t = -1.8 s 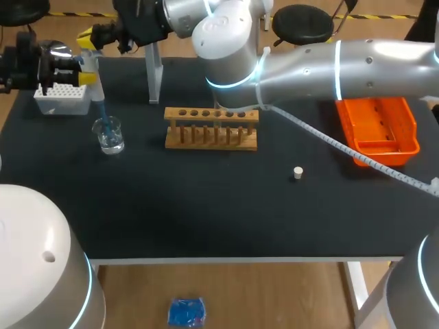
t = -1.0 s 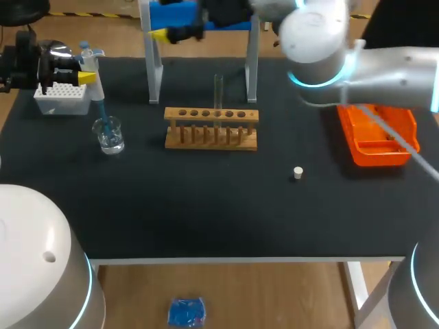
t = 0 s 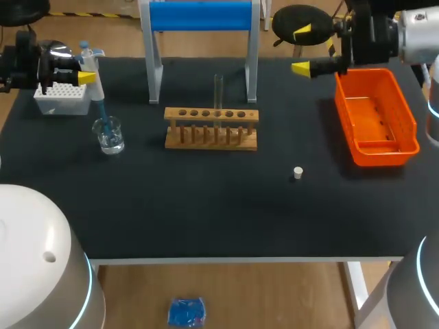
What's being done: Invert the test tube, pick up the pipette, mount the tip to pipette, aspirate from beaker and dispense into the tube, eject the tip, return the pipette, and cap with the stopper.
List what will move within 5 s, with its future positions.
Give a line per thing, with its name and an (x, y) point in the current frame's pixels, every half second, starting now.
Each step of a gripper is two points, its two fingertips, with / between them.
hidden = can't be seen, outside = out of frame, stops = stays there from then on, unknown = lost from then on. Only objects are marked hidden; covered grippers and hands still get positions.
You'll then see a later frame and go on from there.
white pipette with blue tip: (95, 87) (95, 87) (95, 87) (95, 87) (95, 87) (95, 87) (93, 80) (93, 65) (100, 51) (113, 38) (149, 28)
robot's left gripper: (95, 67)/(95, 74) (95, 67)/(95, 74) (95, 67)/(95, 74) (95, 67)/(95, 74) (95, 67)/(95, 74) (95, 67)/(95, 74) (93, 59)/(93, 65) (92, 42)/(93, 49) (93, 27)/(94, 34) (114, 2)/(115, 9) outside
robot's right gripper: (289, 66)/(291, 38) (274, 79)/(276, 52) (258, 88)/(257, 61) (245, 94)/(244, 67) stops

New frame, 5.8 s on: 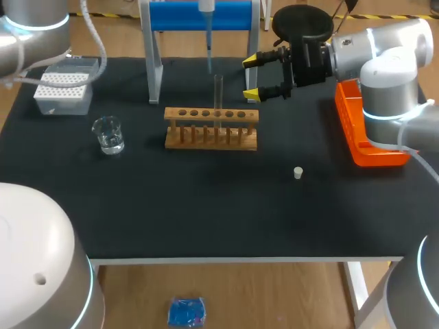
white pipette with blue tip: (207, 13) (217, 11) (219, 10) (219, 10) (219, 10) (222, 12) (220, 16) (217, 21) (214, 21) (213, 16) (216, 15)

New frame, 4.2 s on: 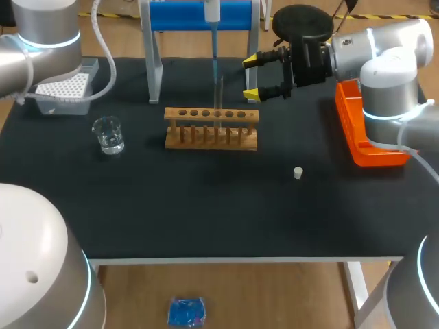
white pipette with blue tip: (213, 21) (214, 14) (215, 16) (213, 18) (214, 19) (216, 21) (216, 23) (213, 25) (212, 27) (213, 29) (214, 31)
robot's left gripper: outside outside outside outside outside outside outside outside outside outside outside/(216, 0)

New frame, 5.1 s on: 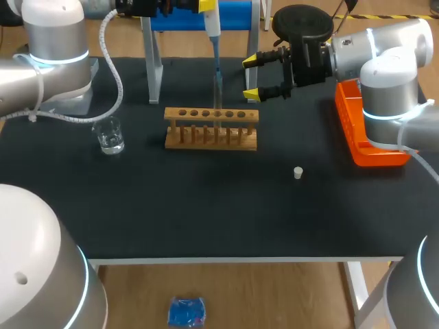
white pipette with blue tip: (214, 32) (214, 33) (214, 35) (214, 36) (214, 36) (214, 37) stops
robot's left gripper: outside/(216, 0) outside/(216, 2) outside/(217, 4) (216, 0)/(217, 5) (217, 1)/(218, 6) (217, 2)/(218, 8) (217, 4)/(218, 10) stops

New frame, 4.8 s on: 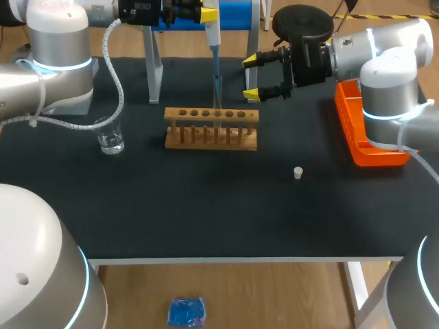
robot's right gripper: (241, 94)/(240, 67) (242, 95)/(241, 69) (249, 66)/(252, 38) (267, 13)/outside outside outside outside outside outside outside outside

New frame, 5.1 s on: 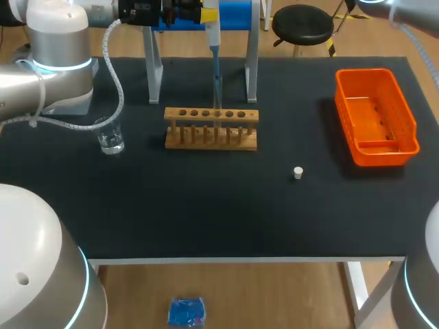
robot's right gripper: outside outside outside outside outside outside outside outside outside outside (252, 6)/outside

